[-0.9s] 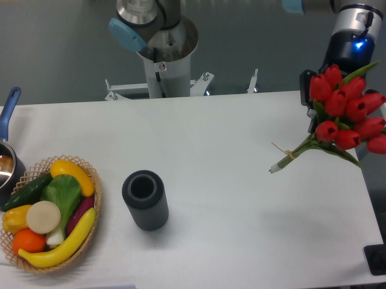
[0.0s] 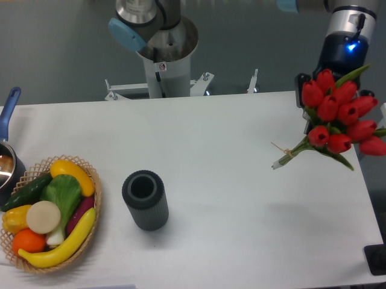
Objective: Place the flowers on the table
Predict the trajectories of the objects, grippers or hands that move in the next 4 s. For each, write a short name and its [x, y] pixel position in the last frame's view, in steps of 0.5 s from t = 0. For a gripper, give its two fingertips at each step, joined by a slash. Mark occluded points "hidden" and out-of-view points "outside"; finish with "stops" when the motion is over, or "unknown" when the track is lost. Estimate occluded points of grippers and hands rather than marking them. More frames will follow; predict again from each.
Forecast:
red tulip bouquet: [335, 119] [306, 143] [277, 169] [257, 190] [246, 200] [241, 203] stops
gripper: [333, 137]/[309, 131] [310, 151]/[288, 147] [284, 171]/[264, 166] [268, 187]/[253, 179] [258, 195]/[244, 187] [274, 192]/[243, 175] [312, 171]/[276, 156] [329, 121]/[295, 102] [338, 91]/[306, 72]

